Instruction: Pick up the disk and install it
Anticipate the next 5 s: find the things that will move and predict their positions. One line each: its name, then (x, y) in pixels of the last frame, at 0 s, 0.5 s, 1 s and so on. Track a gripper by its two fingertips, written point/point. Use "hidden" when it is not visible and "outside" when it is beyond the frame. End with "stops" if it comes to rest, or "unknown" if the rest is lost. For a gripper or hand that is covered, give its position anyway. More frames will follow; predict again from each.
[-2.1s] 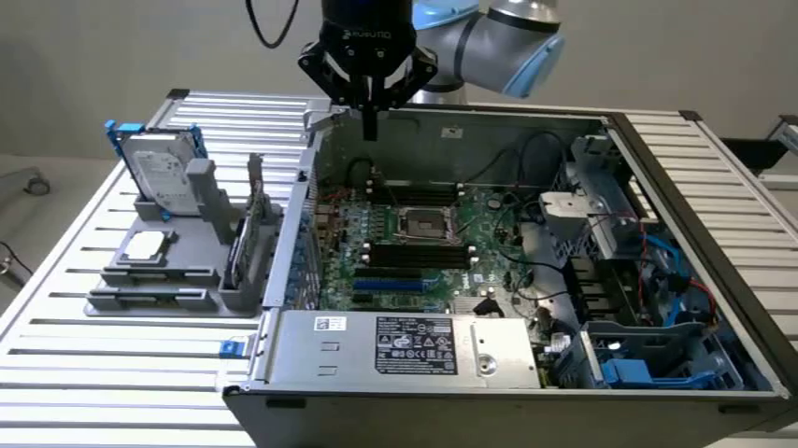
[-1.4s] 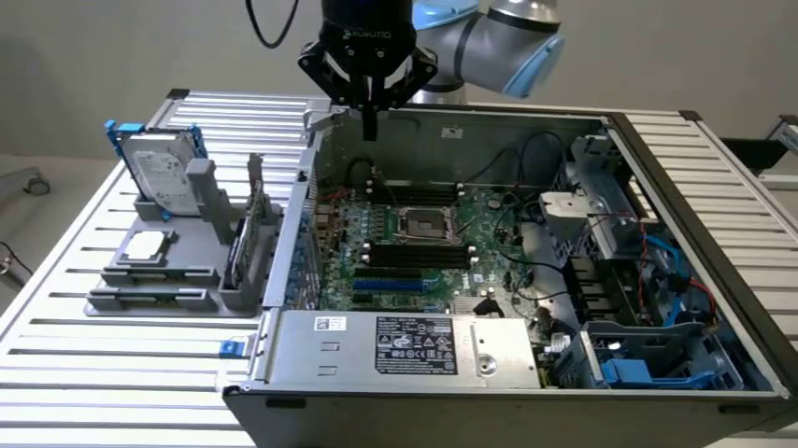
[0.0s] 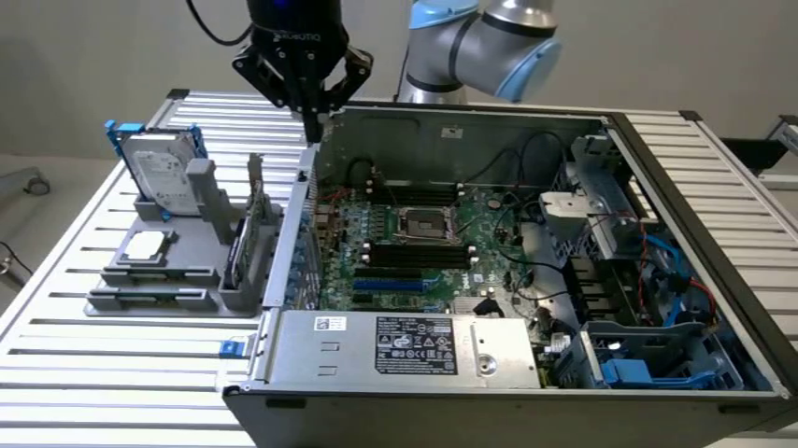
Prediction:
gripper: (316, 137)/(315, 137) (295, 139)/(294, 139) (273, 141)/(273, 141) (253, 141)/(252, 141) (232, 139)/(232, 139) (213, 136)/(212, 136) (195, 131)/(194, 131) (177, 127)/(177, 127) (161, 122)/(160, 122) (146, 117)/(145, 117) (136, 112)/(135, 112)

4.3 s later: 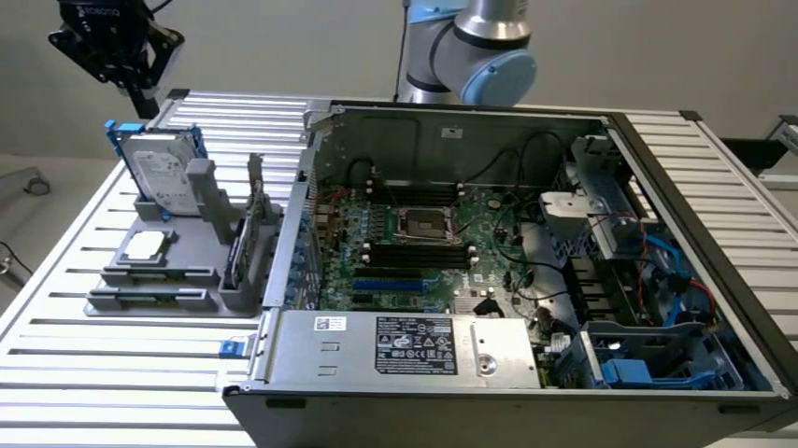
gripper: (151, 119)/(151, 119) (139, 114)/(139, 114) (130, 109)/(130, 109) (121, 105)/(121, 105) stops

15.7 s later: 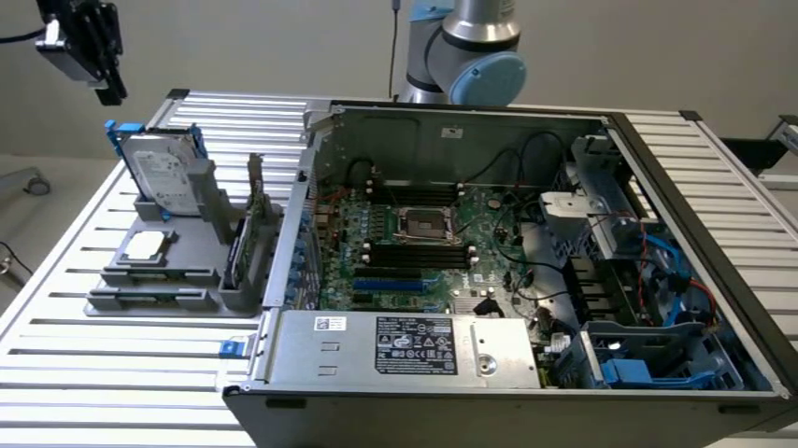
gripper: (117, 103)/(114, 106) (119, 99)/(110, 112) (122, 102)/(112, 118) (125, 109)/(116, 124) (128, 115)/(119, 131) (131, 121)/(123, 137) (133, 126)/(126, 142) (136, 132)/(129, 148) (139, 137)/(132, 154) (142, 143)/(135, 159) (145, 147)/(137, 163)

